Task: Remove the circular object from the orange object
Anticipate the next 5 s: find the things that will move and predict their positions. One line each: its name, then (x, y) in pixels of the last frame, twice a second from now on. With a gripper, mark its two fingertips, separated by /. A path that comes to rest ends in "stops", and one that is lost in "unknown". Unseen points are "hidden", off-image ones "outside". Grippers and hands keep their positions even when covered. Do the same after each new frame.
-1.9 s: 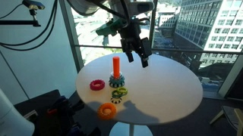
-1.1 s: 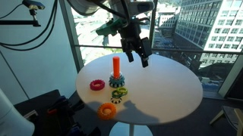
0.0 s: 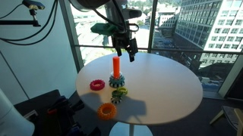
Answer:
gripper: (131, 62)/(120, 57) (120, 62)/(109, 56) (115, 65)/(104, 59) (116, 69)/(105, 65) (116, 74)/(106, 70) (116, 75)/(106, 70) (116, 77)/(107, 72) (118, 79)/(109, 74) (120, 78)/(111, 73) (120, 78)/(111, 73) (117, 79)/(109, 74)

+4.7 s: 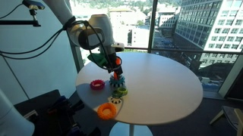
clear plastic ring: (117, 75) (116, 75) (116, 75) (116, 75) (116, 75) (116, 75) (117, 75) (117, 74) (119, 72) (120, 64) (119, 53)
gripper: (119, 79)/(110, 73) (116, 80)/(109, 74) (115, 81)/(108, 75) (116, 80)/(109, 74) (116, 82)/(108, 75) (117, 81)/(110, 75) (118, 80)/(111, 74) (119, 80)/(112, 75) (120, 78)/(113, 73) (121, 70)/(114, 65) (121, 58)/(114, 54)

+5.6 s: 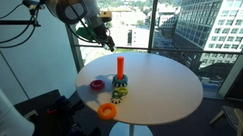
clear plastic ring: (109, 47) (107, 56) (105, 65) (103, 73) (103, 76) (102, 78) stops
gripper: (112, 51)/(104, 47) (106, 60)/(98, 55) (105, 70)/(98, 65) (106, 78)/(98, 72) (106, 80)/(98, 76) (107, 82)/(98, 78) (106, 84)/(98, 79) (105, 84)/(96, 79) (105, 79)/(95, 75) (109, 71)/(100, 67) (107, 62)/(98, 58)

